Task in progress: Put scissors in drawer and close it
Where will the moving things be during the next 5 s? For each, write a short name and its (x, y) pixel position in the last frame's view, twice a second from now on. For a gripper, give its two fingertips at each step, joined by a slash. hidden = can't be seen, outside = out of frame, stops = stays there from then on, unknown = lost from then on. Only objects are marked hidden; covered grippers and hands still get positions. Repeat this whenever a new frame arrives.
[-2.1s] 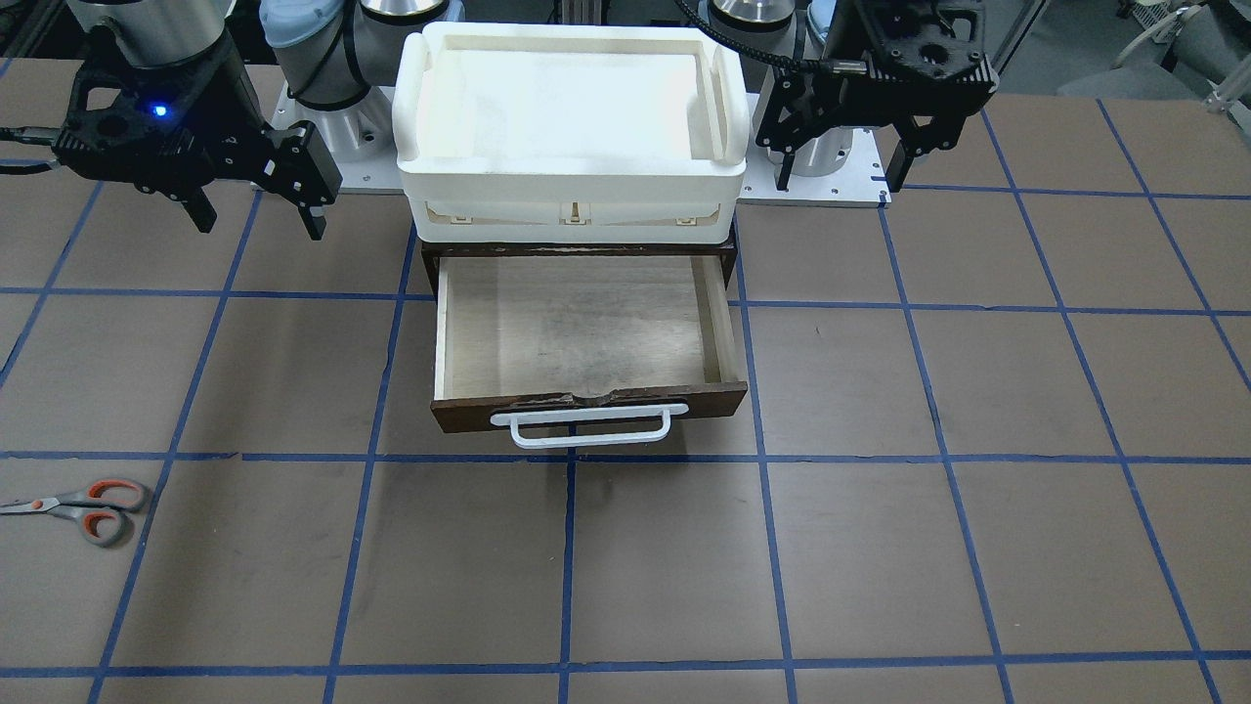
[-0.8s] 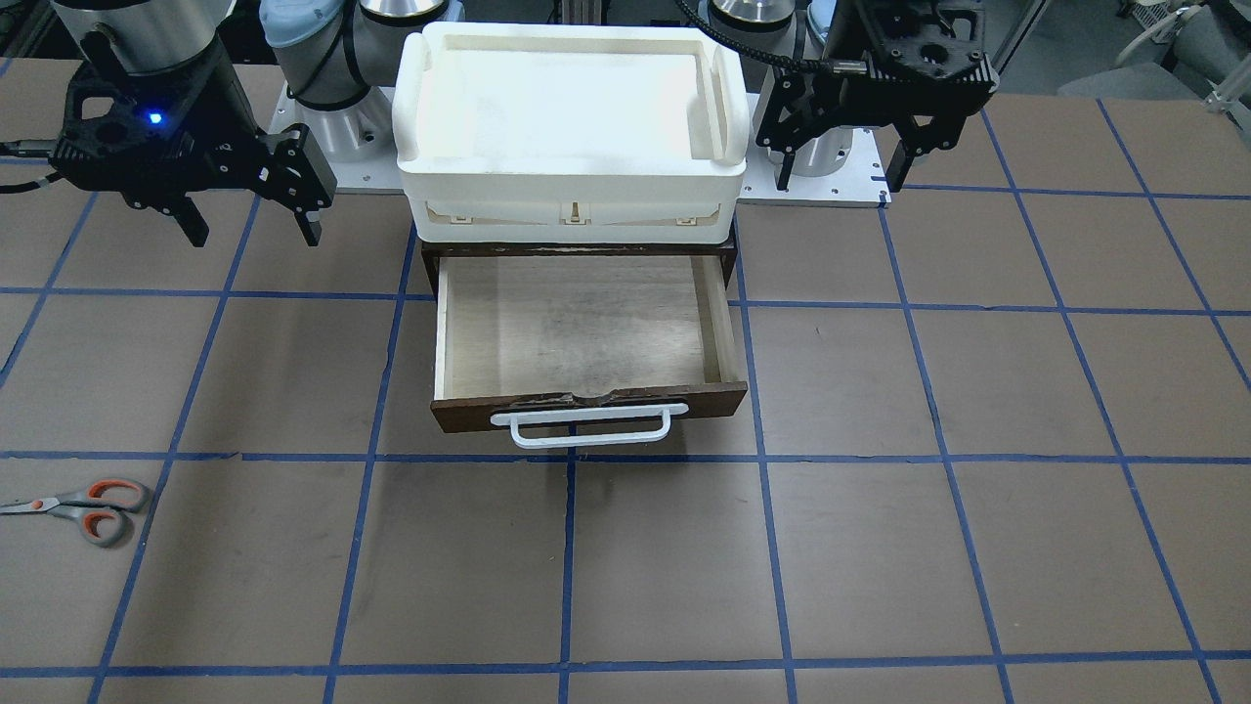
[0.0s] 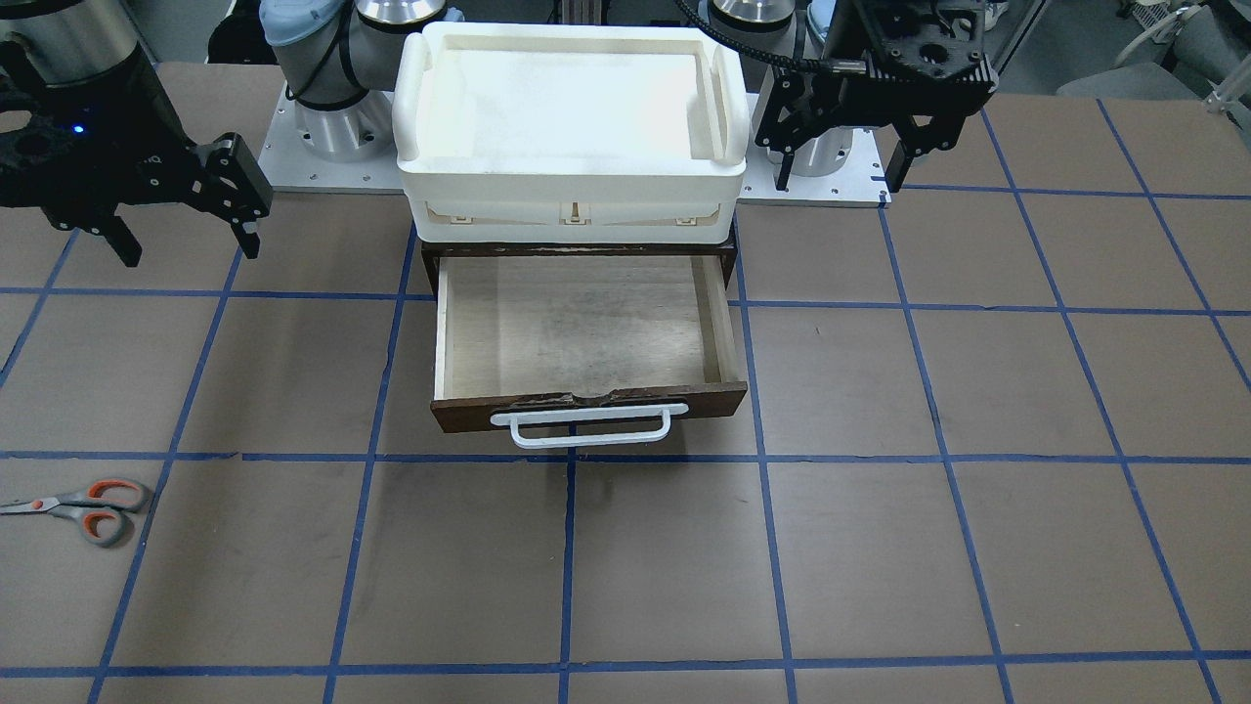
robot's right gripper: (253, 254)/(144, 261) (157, 270)/(43, 300) (78, 347)/outside (53, 397)/outside (34, 425)/outside (34, 443)/outside (54, 455)/(26, 528) (67, 460)/(44, 531) (70, 463)/(47, 536) (73, 464)/(51, 533) (78, 467)/(59, 531)

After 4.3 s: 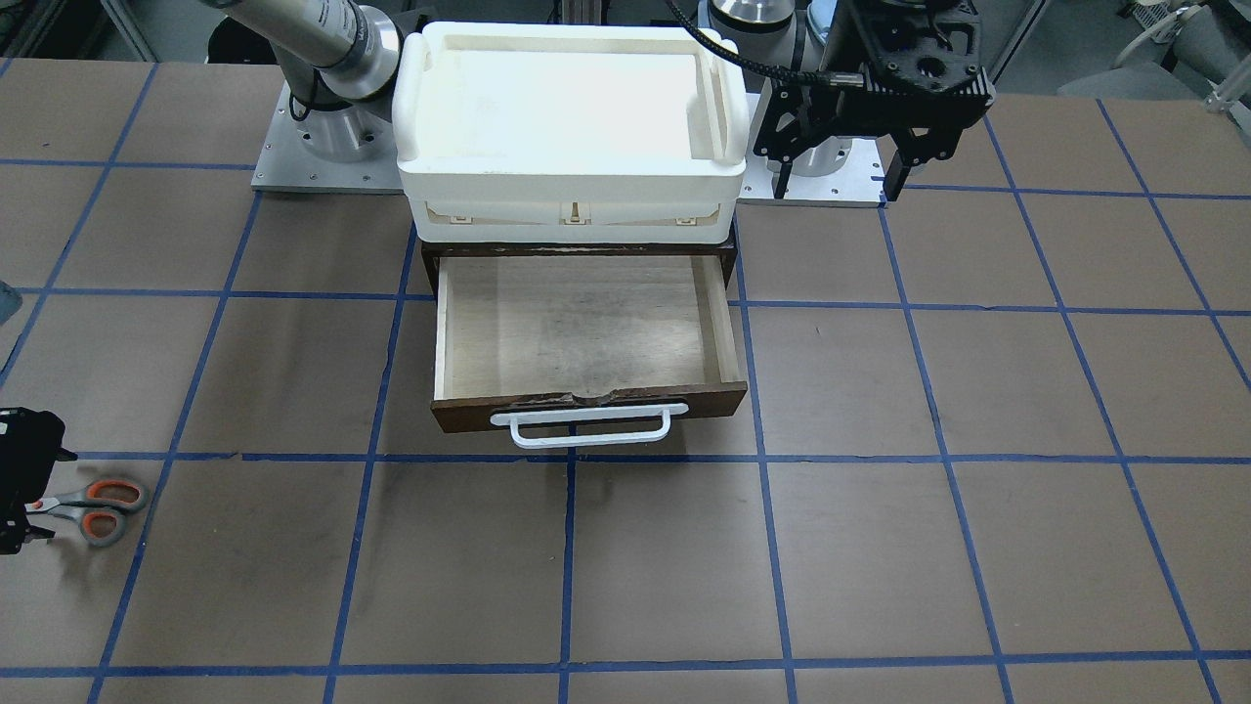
scissors with orange and grey handles: (72, 508) (70, 507) (67, 506) (65, 505) (81, 487) (99, 469) (240, 425) (381, 381) (522, 336) (570, 332) (590, 336)
robot's right gripper: (72, 463)/(49, 534) (75, 466)/(56, 531) (76, 470)/(60, 526) (48, 493)/(42, 514) (28, 493)/(21, 515) (68, 463)/(61, 487) (186, 414)/(182, 438) (367, 366)/(365, 389) (497, 320)/(495, 341) (555, 309)/(555, 330) (573, 317)/(574, 337)

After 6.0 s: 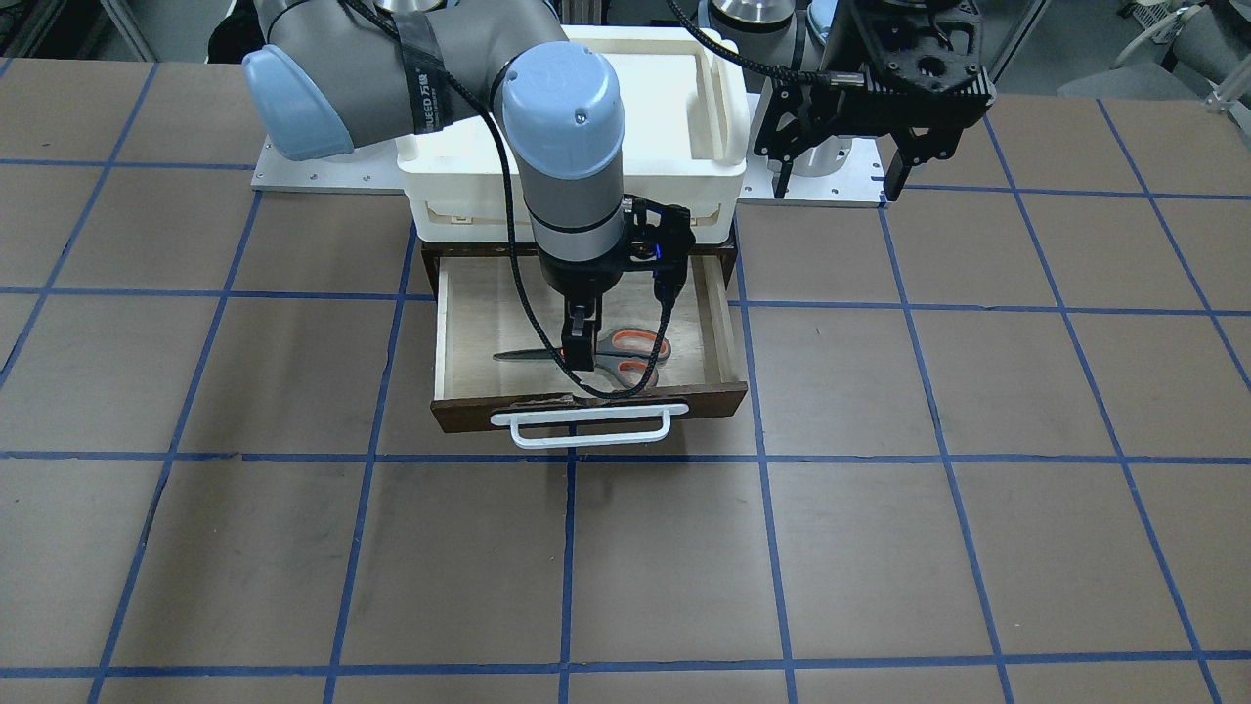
scissors with orange and grey handles: (596, 356) (596, 356) (596, 356) (596, 356) (596, 356) (596, 356) (596, 349) (594, 333) (593, 317) (592, 307) hidden
wooden drawer with white handle: (586, 344) (586, 344) (586, 344) (586, 344) (586, 344) (586, 344) (586, 336) (584, 319) (582, 302) (580, 288) (580, 278)
robot's left gripper: (884, 191)/(783, 188) (884, 191)/(783, 188) (882, 193)/(782, 190) (867, 243)/(769, 239) (814, 338)/(720, 341) (712, 430)/(625, 439) (666, 493)/(585, 498) (648, 479)/(573, 482) (634, 406)/(558, 407) (623, 331)/(547, 332) (635, 289)/(561, 290)
robot's right gripper: (596, 290)/(588, 358) (576, 294)/(522, 357) (484, 306)/(392, 344) (377, 304)/(270, 322) (347, 269)/(237, 279) (343, 244)/(232, 253) stops

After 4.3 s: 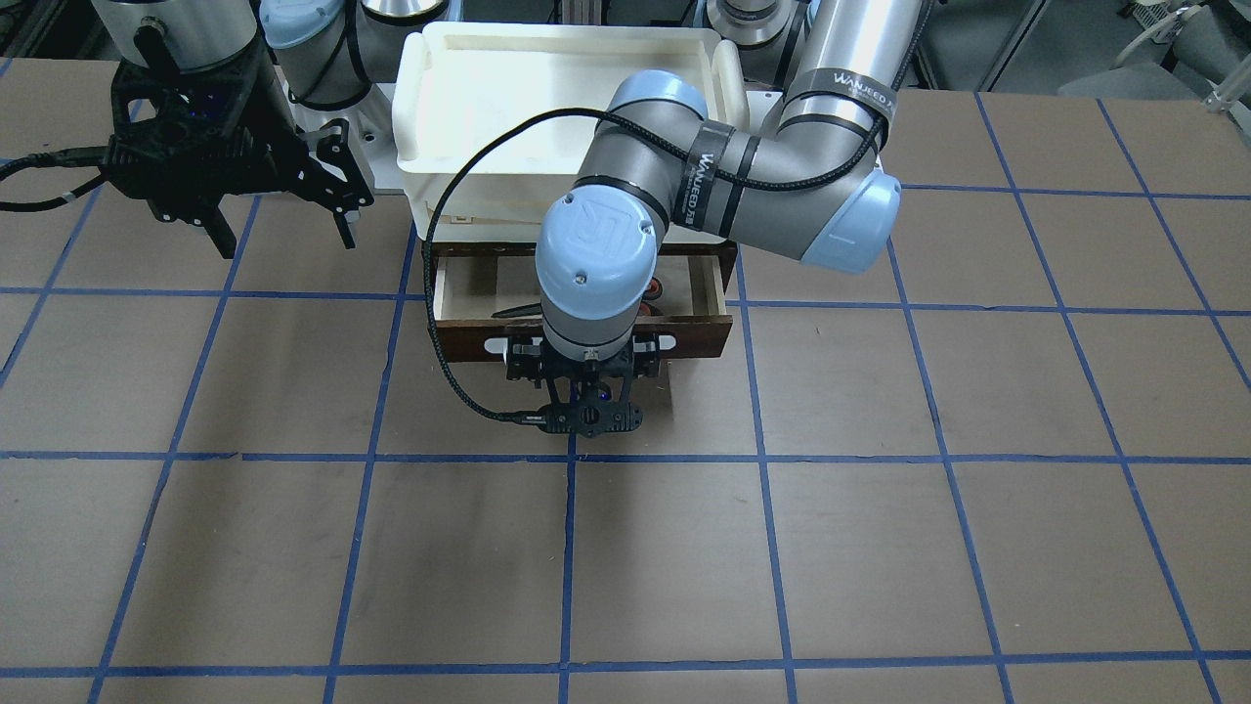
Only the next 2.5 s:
wooden drawer with white handle: (581, 291) (580, 282) (579, 272) (579, 263) stops
robot's left gripper: (622, 355)/(546, 356) (630, 298)/(556, 299) (639, 308)/(562, 308) (703, 284)/(609, 281) (809, 197)/(711, 194) (854, 193)/(756, 193)

